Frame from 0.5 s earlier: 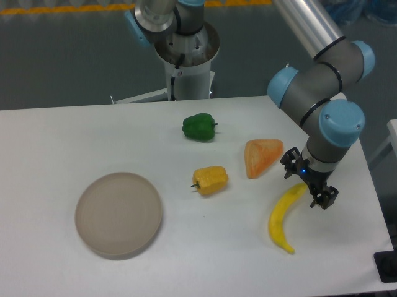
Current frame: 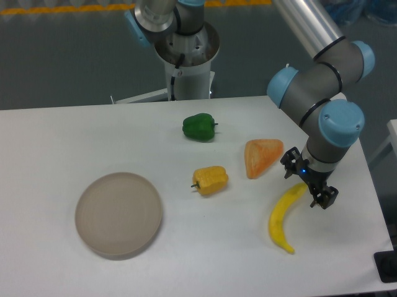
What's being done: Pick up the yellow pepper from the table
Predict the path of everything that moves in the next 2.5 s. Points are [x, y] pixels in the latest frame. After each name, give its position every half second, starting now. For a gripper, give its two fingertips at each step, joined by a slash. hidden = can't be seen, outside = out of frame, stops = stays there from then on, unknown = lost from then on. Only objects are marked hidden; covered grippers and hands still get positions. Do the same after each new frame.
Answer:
yellow pepper: [210, 180] [210, 180] [210, 180] [219, 182] [236, 186] [252, 191]
robot gripper: [287, 176]/[313, 205] [257, 170]/[279, 199] [228, 163]/[245, 192] [223, 164]/[238, 190] [237, 170]/[252, 193] [251, 176]/[267, 195]

